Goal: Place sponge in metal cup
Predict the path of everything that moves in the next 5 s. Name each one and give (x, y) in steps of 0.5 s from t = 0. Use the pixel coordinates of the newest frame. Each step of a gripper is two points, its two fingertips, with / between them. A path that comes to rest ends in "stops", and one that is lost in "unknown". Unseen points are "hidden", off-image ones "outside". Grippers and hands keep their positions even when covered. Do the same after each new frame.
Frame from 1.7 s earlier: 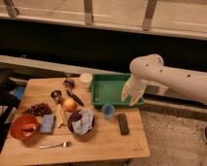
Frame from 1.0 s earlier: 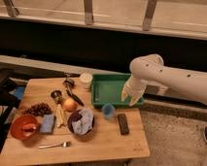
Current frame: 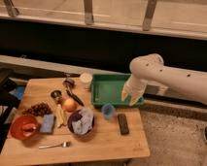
robot's right gripper: (123, 99)/(135, 106) (123, 99)/(135, 106) (114, 95)/(126, 100) (93, 92)/(105, 95) (92, 92)/(105, 95) (77, 97)/(89, 99) (56, 101)/(68, 101) (57, 101)/(70, 102) (49, 103)/(72, 104) (40, 112)/(63, 113) (36, 112)/(59, 111)

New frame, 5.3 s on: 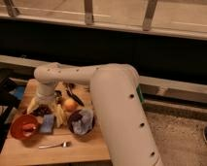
robot's right gripper: (33, 112)/(57, 111) (35, 113)/(58, 112) (36, 113)/(58, 114) (37, 115)/(55, 115) (43, 116)/(53, 116) (46, 114)/(56, 115) (44, 115)/(60, 115) (44, 115)/(60, 116) (46, 117)/(61, 118) (50, 118)/(60, 119) (54, 117)/(55, 117)

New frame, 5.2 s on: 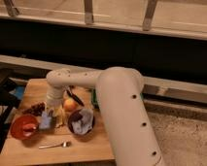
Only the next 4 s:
blue sponge: (46, 120) (46, 111) (51, 97) (55, 89) (56, 90) (57, 88) (57, 86) (54, 89) (54, 90)
robot's right gripper: (52, 114)/(54, 114) (52, 106)/(53, 106) (59, 90)/(61, 90) (62, 83)/(64, 84) (64, 85)/(65, 85) (64, 82)/(66, 82) (64, 81)/(66, 81) (60, 84)/(62, 84) (56, 85)/(68, 87)

